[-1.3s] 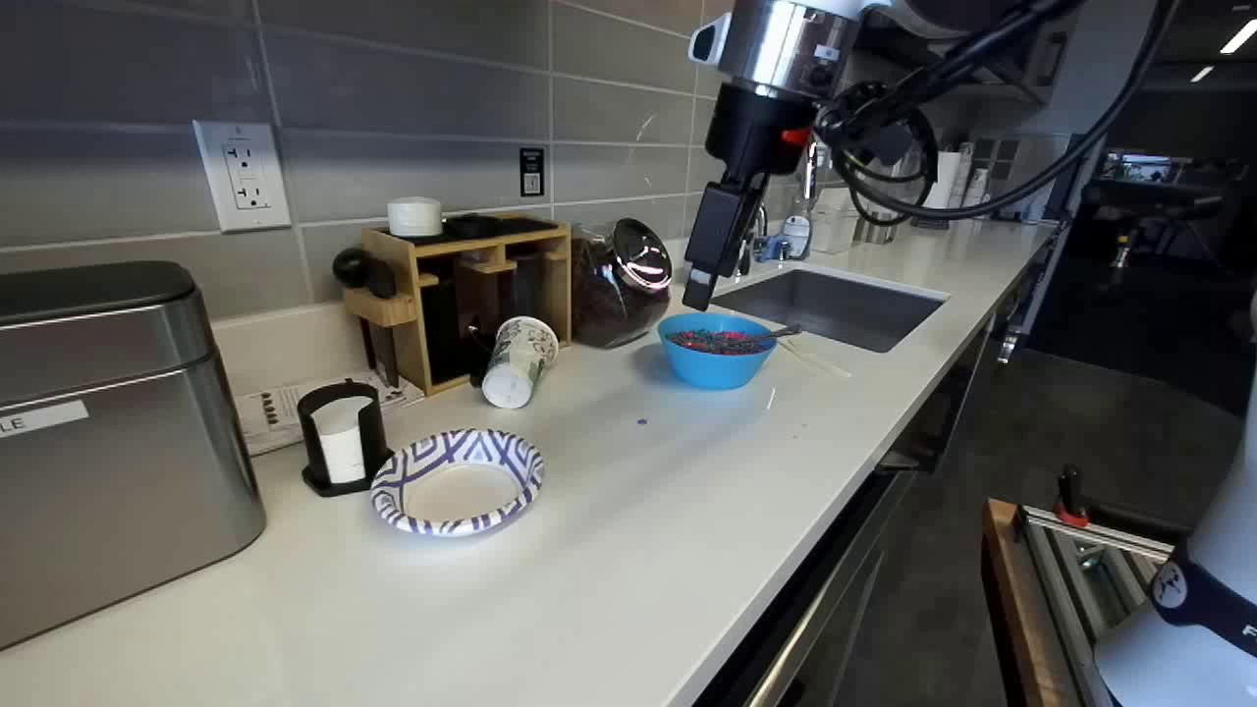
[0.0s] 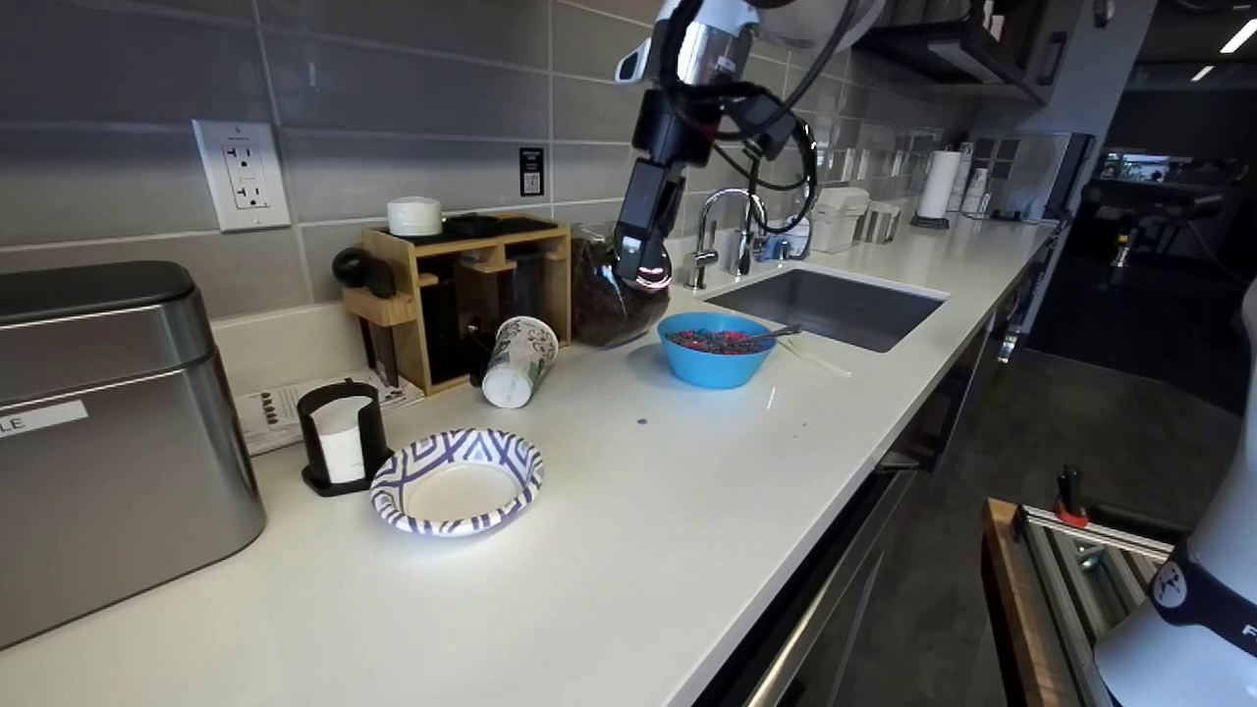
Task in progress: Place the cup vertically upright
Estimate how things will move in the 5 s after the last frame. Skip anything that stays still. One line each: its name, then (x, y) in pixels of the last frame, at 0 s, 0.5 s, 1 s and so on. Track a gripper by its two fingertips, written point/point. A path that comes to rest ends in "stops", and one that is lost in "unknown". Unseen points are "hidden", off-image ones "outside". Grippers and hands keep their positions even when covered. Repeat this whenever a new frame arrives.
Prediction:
patterned paper cup: (519, 363) (519, 363) (519, 363) (519, 363) (519, 363) (520, 366) (517, 369) (524, 352) (531, 334) (538, 318) (544, 306)
gripper: (644, 270)/(627, 280) (580, 285)/(555, 292) (556, 281)/(531, 289) (541, 304)/(522, 317) (535, 312)/(513, 327) (527, 325)/(508, 338) (525, 333)/(514, 341) (550, 333)/(549, 334) (561, 321)/(561, 321) (564, 277)/(564, 277) (553, 190)/(553, 190)

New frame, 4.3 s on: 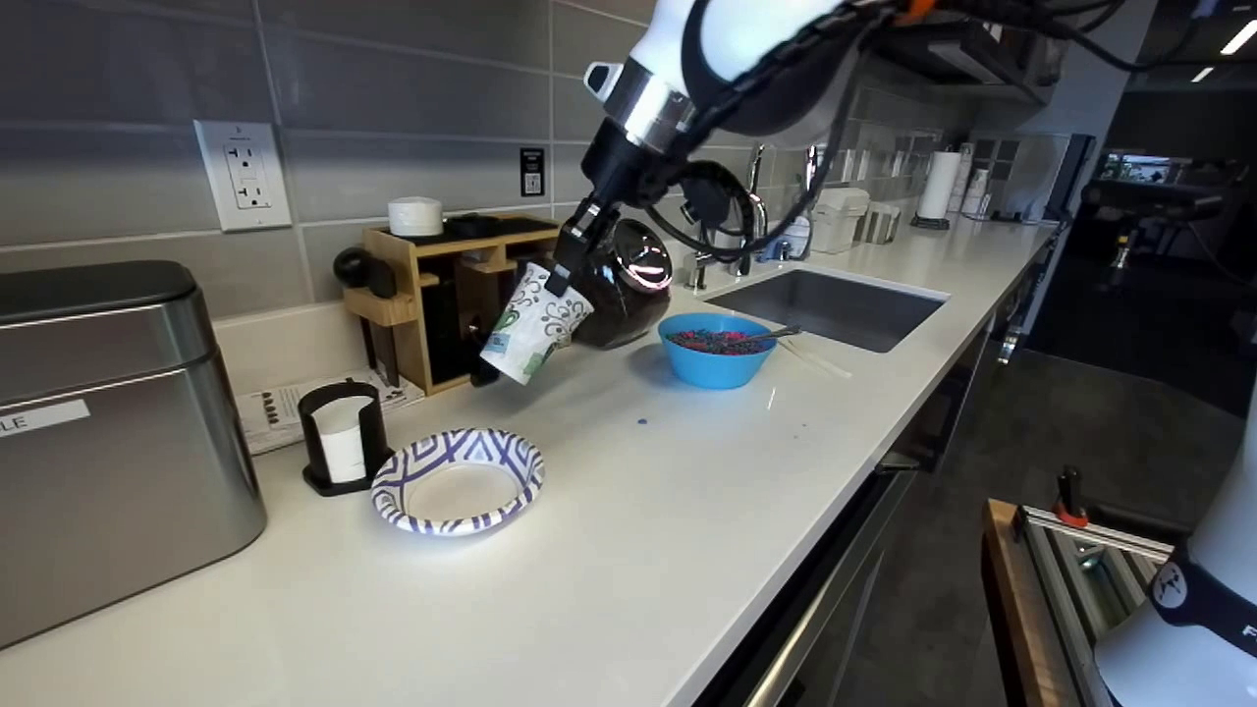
patterned paper cup: (536, 322) (542, 310) (548, 298) (554, 289) (554, 320) (538, 351) (536, 373) (532, 384) stops
gripper: (554, 291)/(554, 292) (556, 212)/(556, 213) (556, 180)/(556, 181) (570, 262)/(570, 262) (562, 295)/(562, 295) (549, 326)/(549, 327) (544, 352)/(544, 352) (535, 348)/(539, 361) (540, 282)/(543, 336) (636, 292)/(621, 348) (685, 281)/(665, 330)

